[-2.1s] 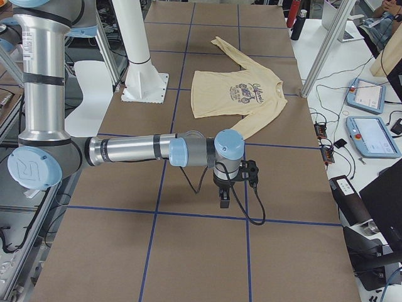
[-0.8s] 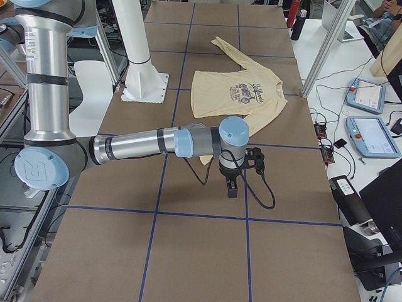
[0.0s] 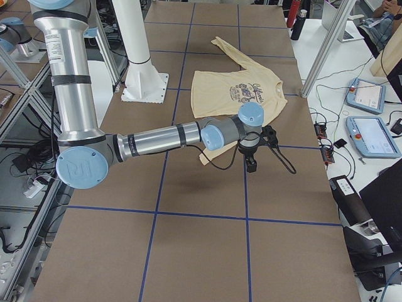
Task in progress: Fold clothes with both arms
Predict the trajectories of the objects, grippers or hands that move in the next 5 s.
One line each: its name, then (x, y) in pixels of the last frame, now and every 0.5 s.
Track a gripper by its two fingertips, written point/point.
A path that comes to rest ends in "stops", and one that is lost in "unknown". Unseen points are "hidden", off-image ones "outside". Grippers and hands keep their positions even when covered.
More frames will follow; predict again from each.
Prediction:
robot's right gripper: (242, 152)/(249, 170) (239, 140)/(246, 157) (228, 136)/(231, 152) (217, 144)/(219, 160) (209, 147)/(210, 163) (204, 150)/(206, 166) (204, 152)/(205, 166) (204, 154)/(205, 165) (204, 155)/(204, 155) (208, 139)/(208, 139) (231, 111)/(231, 112)

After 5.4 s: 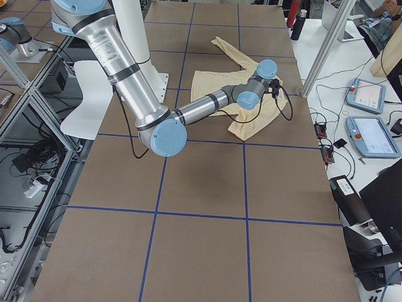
robot's right gripper: (248, 99)/(248, 100) (262, 85)/(262, 85) (265, 73)/(265, 74) (267, 63)/(267, 63) (272, 52)/(272, 52) (267, 46)/(267, 46) (256, 52)/(256, 52) (252, 56)/(252, 57) (251, 50)/(253, 57) (249, 50)/(251, 61) (247, 58)/(249, 69)

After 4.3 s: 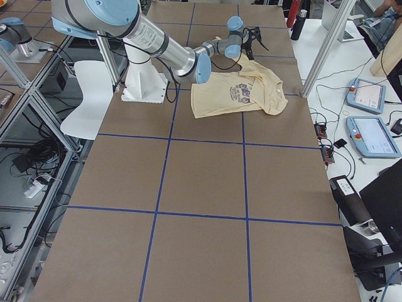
robot's right gripper: (250, 48)/(253, 59) (249, 54)/(251, 65) (246, 61)/(247, 71) (243, 66)/(243, 74) (241, 69)/(242, 75) (241, 71)/(242, 72) (243, 69)/(243, 69) (251, 63)/(251, 63) (257, 60)/(257, 60) (259, 47)/(260, 53) (260, 36)/(260, 48)

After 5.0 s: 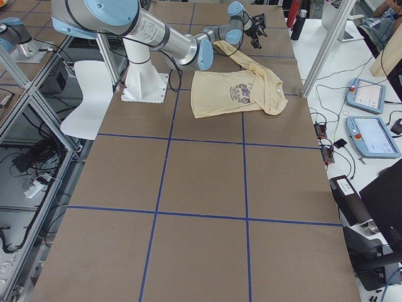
robot's left gripper: outside outside (238, 0)/(238, 2) (233, 13)/(233, 13) (229, 26)/(231, 27) (224, 35)/(225, 38) (220, 36)/(221, 39) (218, 36)/(219, 39) (217, 38)/(217, 40) stops
robot's right gripper: (260, 36)/(260, 48) (260, 38)/(260, 51) (254, 53)/(253, 65) (247, 66)/(246, 79) (243, 69)/(242, 82) stops

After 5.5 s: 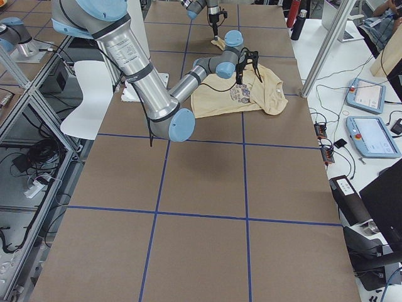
robot's left gripper: (215, 38)/(215, 41) (215, 40)/(215, 40) (215, 39)/(215, 39) (219, 39)/(219, 39) (235, 40)/(235, 40) (256, 37)/(256, 37) (268, 35)/(268, 35) (272, 43)/(272, 43) (258, 57)/(258, 57) (249, 67)/(249, 68) (254, 78)/(254, 78)
robot's right gripper: (242, 70)/(241, 84) (242, 70)/(241, 84) (242, 71)/(240, 85) (241, 78)/(239, 92) (238, 90)/(237, 104) (234, 99)/(233, 113) (232, 104)/(230, 119) stops

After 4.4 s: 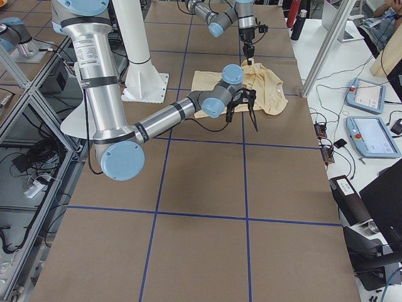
robot's left gripper: (250, 66)/(250, 66) (253, 77)/(253, 77) (254, 85)/(254, 85) (250, 91)/(250, 91) (248, 94)/(248, 94) (247, 95)/(247, 95) (246, 93)/(248, 93) (240, 77)/(242, 77) (227, 57)/(229, 56) (218, 53)/(221, 50) (208, 62)/(212, 60)
robot's right gripper: (232, 104)/(230, 120) (233, 104)/(230, 119) (233, 103)/(230, 119) (234, 103)/(231, 119) (235, 103)/(231, 119) (235, 103)/(231, 119) (234, 103)/(231, 119) (233, 100)/(230, 117) (225, 100)/(222, 116) (217, 99)/(214, 114) (213, 98)/(210, 114)

